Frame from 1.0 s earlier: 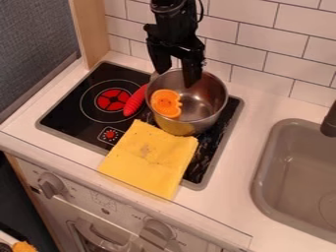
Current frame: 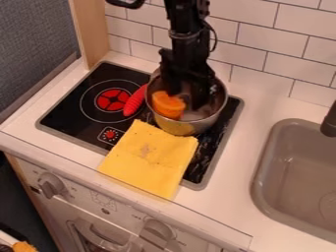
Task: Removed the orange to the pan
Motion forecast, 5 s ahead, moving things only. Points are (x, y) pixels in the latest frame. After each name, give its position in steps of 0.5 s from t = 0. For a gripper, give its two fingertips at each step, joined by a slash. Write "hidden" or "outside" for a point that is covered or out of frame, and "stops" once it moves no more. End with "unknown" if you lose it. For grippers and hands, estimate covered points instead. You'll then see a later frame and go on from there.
orange half: (168, 105) (167, 108) (167, 110) (167, 112) (177, 113) (174, 110) (174, 110) (174, 110) (175, 110) stops
steel pan: (186, 102) (182, 101) (177, 101) stops
black robot gripper: (173, 94)/(197, 108) (170, 99)/(193, 112) (167, 104)/(189, 115) (170, 103)/(188, 112) (188, 87)/(194, 89) (182, 82)/(190, 86) (160, 93)/(184, 104) (151, 95)/(175, 108) (151, 99)/(177, 112) (157, 101)/(184, 111) (162, 101)/(189, 111)

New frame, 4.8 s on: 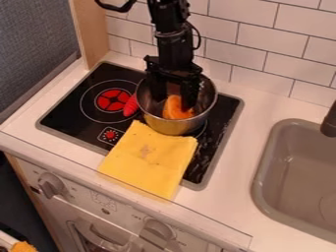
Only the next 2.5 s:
orange half: (178, 109) (176, 110) (177, 108) (178, 99) (151, 78) (90, 62)
black robot gripper: (159, 100)/(187, 110) (165, 103)/(192, 113) (172, 103)/(195, 113) (177, 94)/(194, 103) (151, 71)/(167, 80) (90, 55)/(107, 63)

